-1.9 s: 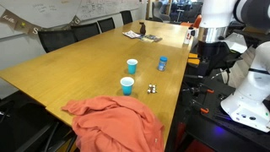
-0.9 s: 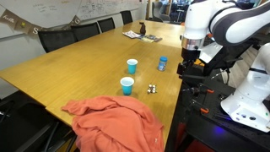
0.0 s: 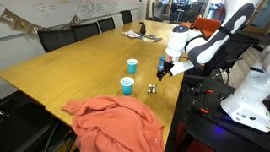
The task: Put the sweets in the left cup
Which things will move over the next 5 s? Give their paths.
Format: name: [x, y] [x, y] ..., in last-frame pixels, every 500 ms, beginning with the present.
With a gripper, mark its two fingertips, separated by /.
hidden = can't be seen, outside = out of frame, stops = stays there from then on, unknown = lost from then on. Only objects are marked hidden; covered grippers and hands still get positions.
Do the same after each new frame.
white wrapped sweet: [149, 91] [149, 91] [149, 91] [149, 91] [149, 91] [149, 91] [150, 90] [148, 86] [143, 75] [134, 72] [127, 79]
white wrapped sweet: [154, 91] [154, 91] [154, 91] [154, 91] [154, 91] [153, 91] [152, 90] [150, 86] [145, 75] [136, 71] [129, 80]
gripper: [170, 75]/[160, 80] [167, 78]/[156, 81] [162, 84]/[152, 84] [159, 86]/[149, 86] [157, 89]/[146, 88] [156, 90]/[147, 90] [153, 90]/[150, 90] [151, 88]/[148, 88] [146, 76]/[143, 76] [136, 71]/[133, 70] [130, 79]/[126, 79]

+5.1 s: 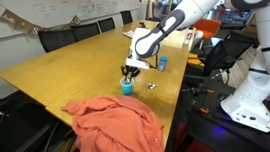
white wrapped sweet: [150, 85] [150, 85] [150, 85] [150, 85] [150, 85] [150, 85] [150, 85] [150, 85] [145, 78] [138, 68] [131, 68]
white wrapped sweet: [154, 86] [154, 86] [154, 86] [154, 86] [154, 86] [154, 86] [153, 86] [152, 85] [147, 79] [140, 69] [133, 69]
gripper: [129, 80]/[125, 80] [132, 77]/[122, 76] [147, 71]/[135, 70] [162, 76]/[151, 75] [161, 82]/[151, 82] [159, 85]/[149, 84] [156, 85]/[147, 85] [152, 86]/[149, 86] [149, 82]/[147, 82] [140, 70]/[139, 70] [133, 70]/[131, 69]

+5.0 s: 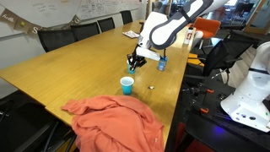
white wrapped sweet: [131, 68] [131, 75] [127, 82] hidden hidden hidden hidden hidden hidden hidden hidden
white wrapped sweet: [133, 69] [132, 75] [129, 83] hidden hidden hidden hidden hidden hidden hidden hidden
gripper: [133, 70]/[131, 69] [132, 76]/[130, 75] [131, 78]/[126, 78] [135, 75]/[124, 73] [154, 71]/[142, 71] [163, 76]/[153, 75] [164, 82]/[154, 83] [163, 81]/[154, 82] [161, 80]/[154, 84] [156, 82]/[150, 87] [154, 83]/[148, 88]

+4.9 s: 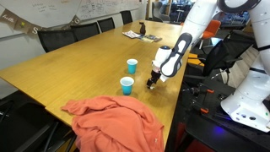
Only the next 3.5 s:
white wrapped sweet: [151, 88] [152, 88] [152, 87] [149, 83] [137, 72] [129, 73] [127, 82] hidden
gripper: [155, 83]/[149, 88] [152, 85]/[149, 88] [149, 86]/[149, 86] [147, 82]/[147, 82] [135, 68]/[135, 68] [127, 69]/[126, 69] [124, 71]/[122, 72] [131, 65]/[123, 67]

